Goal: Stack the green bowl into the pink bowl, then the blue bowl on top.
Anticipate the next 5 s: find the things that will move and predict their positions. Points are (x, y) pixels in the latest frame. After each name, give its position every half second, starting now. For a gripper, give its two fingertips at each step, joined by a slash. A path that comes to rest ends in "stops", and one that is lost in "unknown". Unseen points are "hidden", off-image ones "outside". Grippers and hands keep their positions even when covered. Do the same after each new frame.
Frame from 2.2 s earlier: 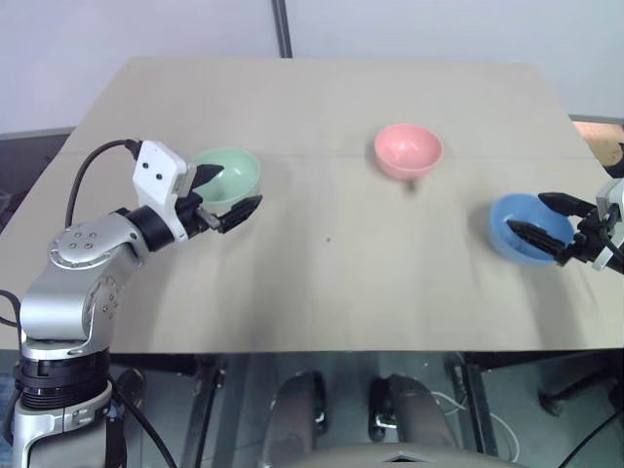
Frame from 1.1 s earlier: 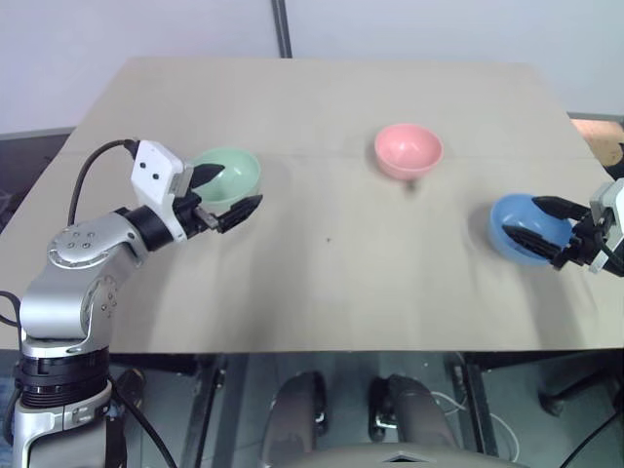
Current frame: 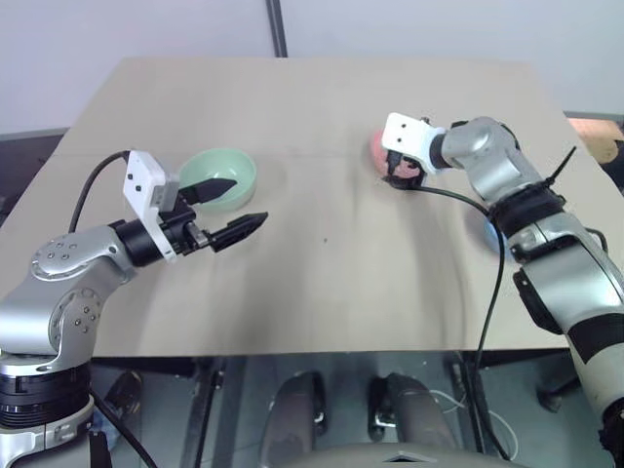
pink bowl: (408, 152) (394, 146) (359, 178) (337, 220) (350, 230) stops
green bowl: (221, 180) (221, 180) (221, 180) (221, 180) (221, 180) (221, 180) (221, 180) (215, 179) (209, 178) (242, 169) (322, 165)
left gripper: (237, 181)/(268, 214) (237, 184)/(268, 215) (241, 186)/(272, 218) (246, 188)/(276, 220) (248, 187)/(277, 221) (245, 184)/(275, 215) (233, 176)/(265, 206) (229, 181)/(253, 205) (224, 186)/(242, 203) (253, 188)/(265, 201) (317, 197)/(322, 209)
right gripper: (395, 155)/(381, 178) (391, 158)/(384, 174) (359, 199)/(354, 211) (339, 242)/(330, 265) (366, 235)/(354, 270) (401, 206)/(389, 237) (437, 189)/(422, 217) (444, 187)/(429, 216) (451, 184)/(435, 214) (453, 186)/(438, 216) (450, 189)/(436, 219)

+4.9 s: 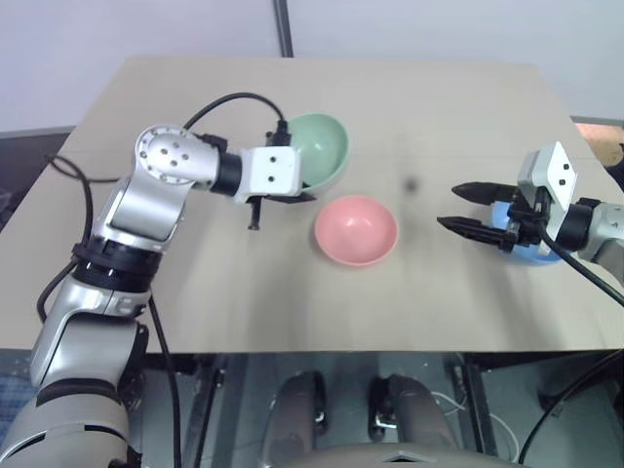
green bowl: (312, 153) (360, 212) (361, 217) (360, 226) stops
blue bowl: (529, 228) (529, 228) (529, 228) (529, 228) (529, 228) (529, 228) (530, 229) (530, 229) (512, 220) (420, 174) (366, 209)
left gripper: (311, 185)/(317, 198) (340, 243)/(340, 254) (350, 232)/(339, 254) (357, 214)/(338, 251) (347, 170)/(336, 221) (310, 147)/(305, 197) (302, 152)/(298, 201) (295, 157)/(292, 204) (290, 162)/(287, 208) (287, 163)/(286, 208) (256, 153)/(260, 196)
right gripper: (450, 189)/(436, 219) (450, 188)/(437, 218) (449, 189)/(435, 219) (448, 192)/(434, 222) (455, 200)/(440, 228) (474, 213)/(458, 234) (487, 224)/(474, 241) (501, 234)/(490, 248) (493, 234)/(482, 246) (418, 198)/(400, 213) (366, 243)/(358, 254)

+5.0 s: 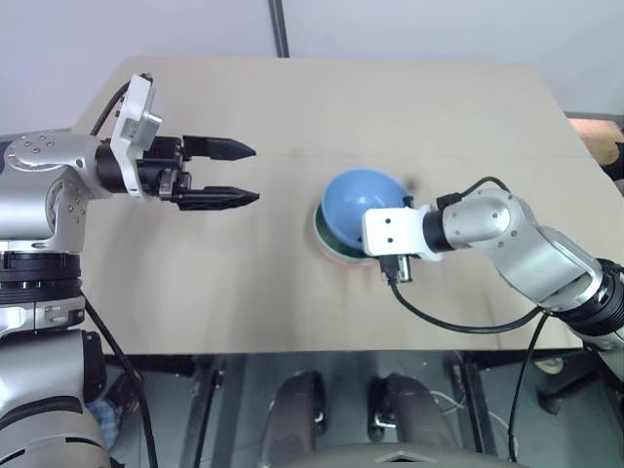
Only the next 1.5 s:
left gripper: (256, 153)/(260, 196) (246, 157)/(252, 199) (240, 160)/(247, 201) (233, 163)/(243, 203)
right gripper: (366, 243)/(358, 254) (398, 236)/(386, 254) (447, 224)/(435, 244) (495, 212)/(485, 235)

